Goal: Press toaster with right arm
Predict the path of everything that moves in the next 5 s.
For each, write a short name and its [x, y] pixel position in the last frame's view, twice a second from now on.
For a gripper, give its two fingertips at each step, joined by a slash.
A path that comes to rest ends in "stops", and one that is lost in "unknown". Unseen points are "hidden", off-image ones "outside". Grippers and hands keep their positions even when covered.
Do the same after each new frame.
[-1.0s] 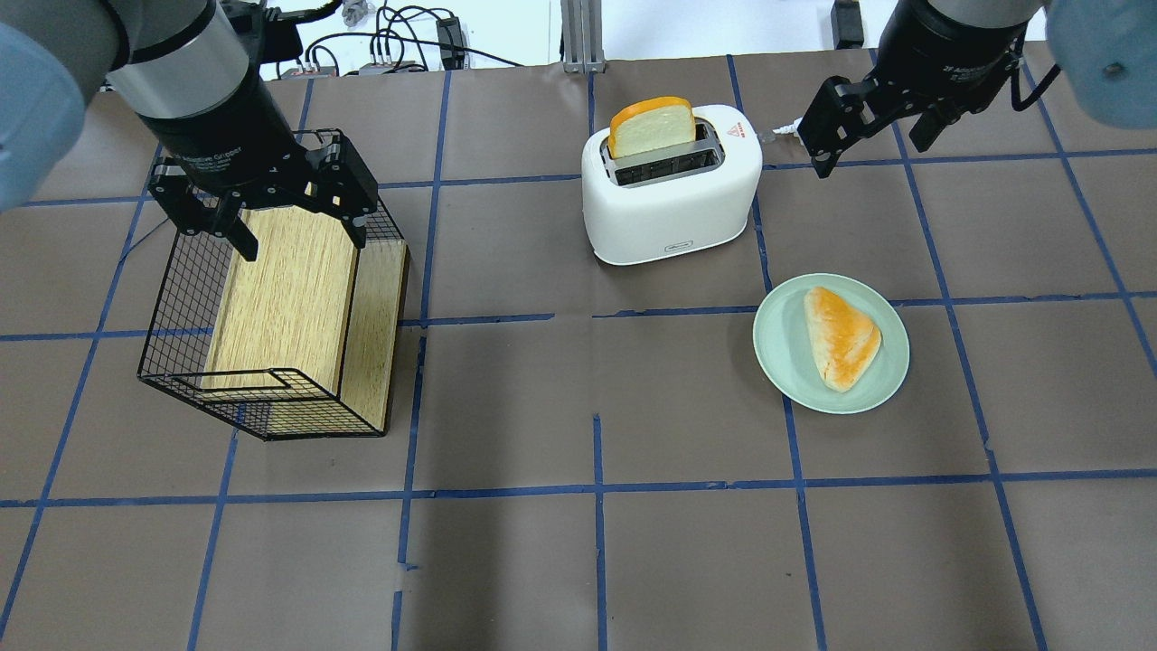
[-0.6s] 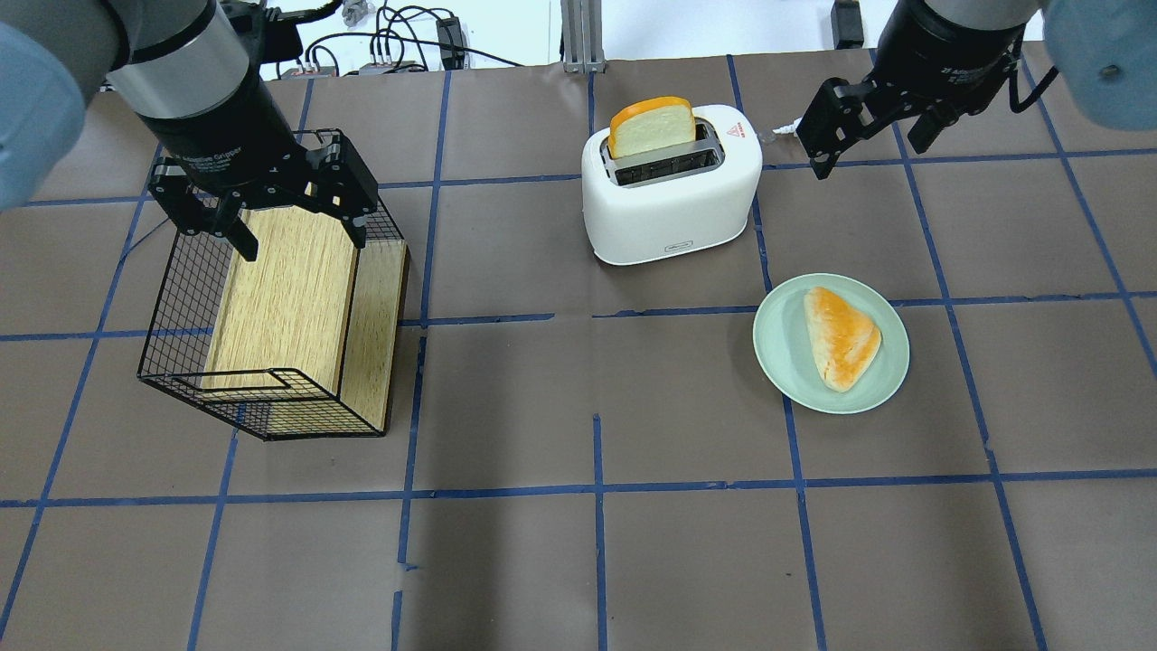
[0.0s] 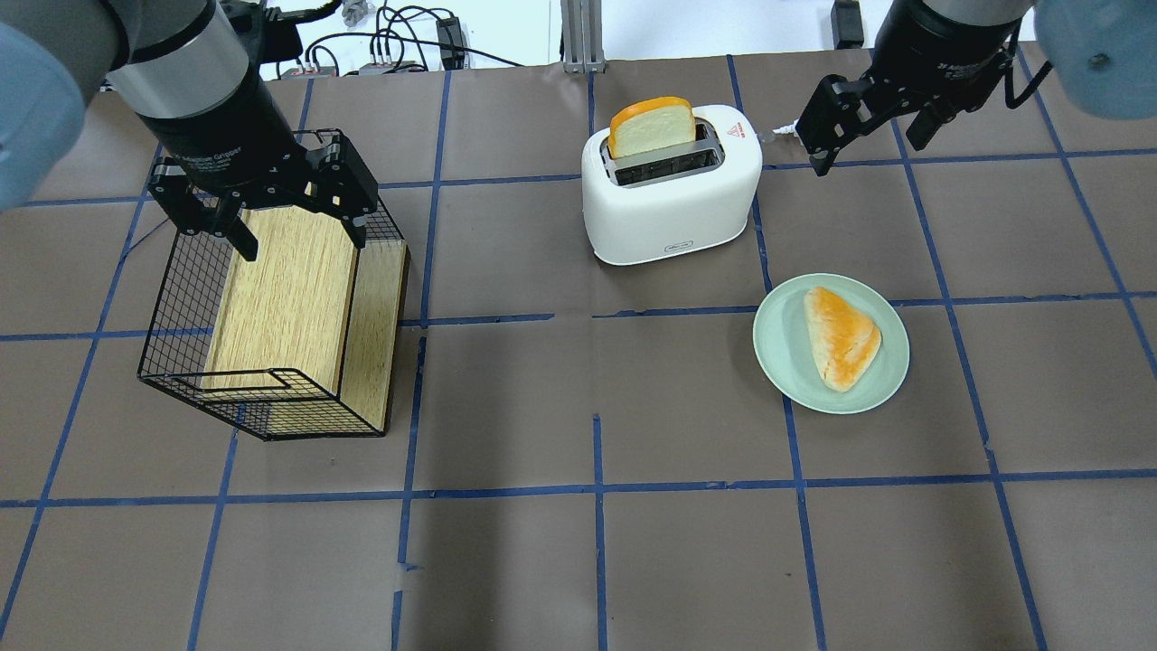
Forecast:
robot's right gripper: [820, 167]/[908, 145] [826, 142]/[898, 128] [823, 113]/[827, 113] [792, 102]/[792, 102] [782, 115]/[782, 115] [772, 125]/[772, 126] [768, 132]/[768, 133] [766, 142]/[767, 142] [765, 149]/[766, 149] [764, 155]/[764, 155] [763, 159]/[763, 159]

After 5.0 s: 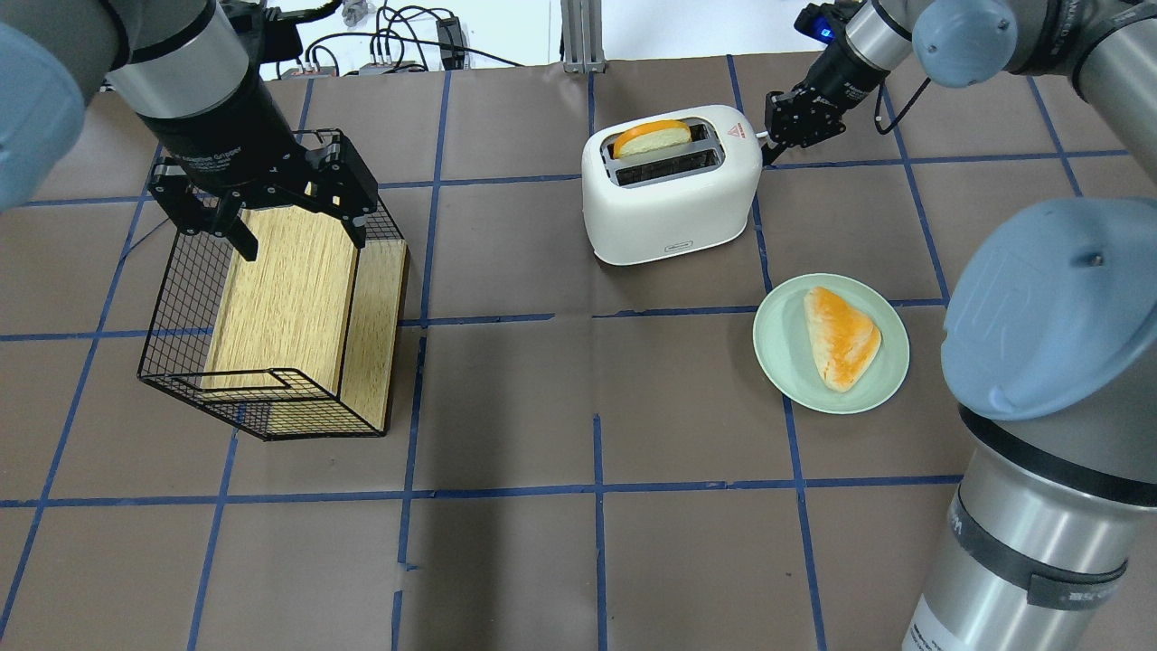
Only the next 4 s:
robot's right gripper: [763, 159]/[763, 159] [762, 160]/[762, 160] [779, 128]/[801, 127] [774, 98]/[840, 73] [786, 134]/[862, 108] [825, 183]/[911, 154] [838, 186]/[927, 156] [833, 188]/[920, 162] [830, 179]/[919, 162]

